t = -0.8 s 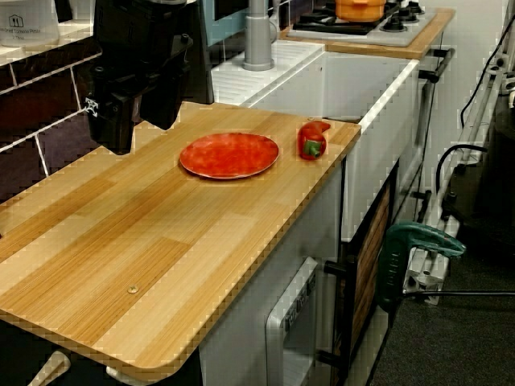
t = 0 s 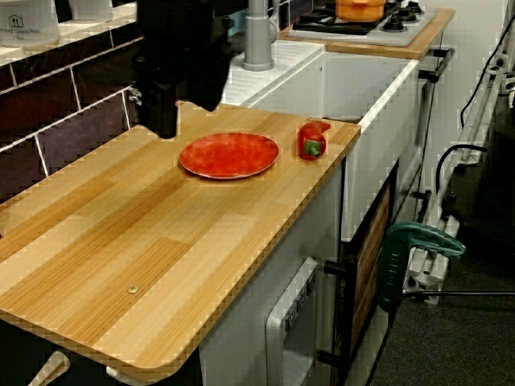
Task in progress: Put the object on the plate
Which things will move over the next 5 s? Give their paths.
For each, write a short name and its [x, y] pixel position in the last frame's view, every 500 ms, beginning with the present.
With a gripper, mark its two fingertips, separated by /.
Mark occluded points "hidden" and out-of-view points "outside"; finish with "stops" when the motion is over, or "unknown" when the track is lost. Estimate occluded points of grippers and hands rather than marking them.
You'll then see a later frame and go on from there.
red pepper with green stem: [312, 140] [312, 140] [312, 140] [312, 140] [312, 140] [313, 139] [314, 138] [289, 98] [267, 86] [250, 113] [232, 140]
black robot gripper: [167, 137]/[210, 110] [216, 135]/[266, 119] [261, 113]/[312, 105] [288, 115]/[338, 108] [301, 121]/[349, 115] [292, 134]/[338, 128] [283, 147]/[327, 140] [265, 108]/[299, 100] [247, 95]/[276, 87] [229, 121]/[259, 113] [212, 148]/[241, 140]

